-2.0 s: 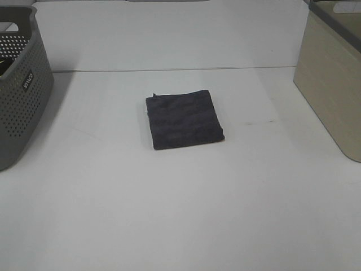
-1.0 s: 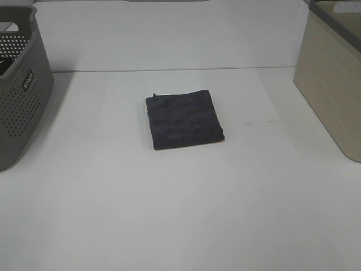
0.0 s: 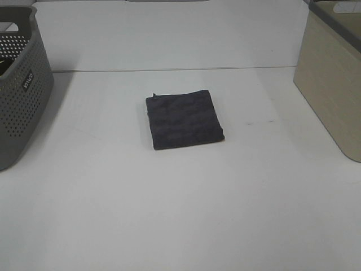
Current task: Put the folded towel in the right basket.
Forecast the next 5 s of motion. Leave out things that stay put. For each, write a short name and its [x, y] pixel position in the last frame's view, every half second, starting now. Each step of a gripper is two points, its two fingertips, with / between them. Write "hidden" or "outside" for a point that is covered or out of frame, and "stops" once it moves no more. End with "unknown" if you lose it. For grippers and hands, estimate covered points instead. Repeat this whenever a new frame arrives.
black robot gripper: outside outside outside outside outside outside outside outside [207, 104]/[230, 110] [205, 103]/[223, 108] [203, 101]/[214, 105]

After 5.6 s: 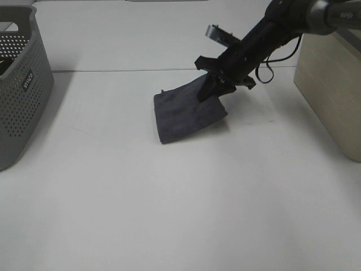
folded dark gray towel: [189, 109] [245, 35] [324, 5] hidden hidden hidden hidden hidden hidden hidden hidden
black robot gripper: [200, 99]/[202, 101] [249, 16]/[252, 17] outside outside outside outside outside outside outside outside outside

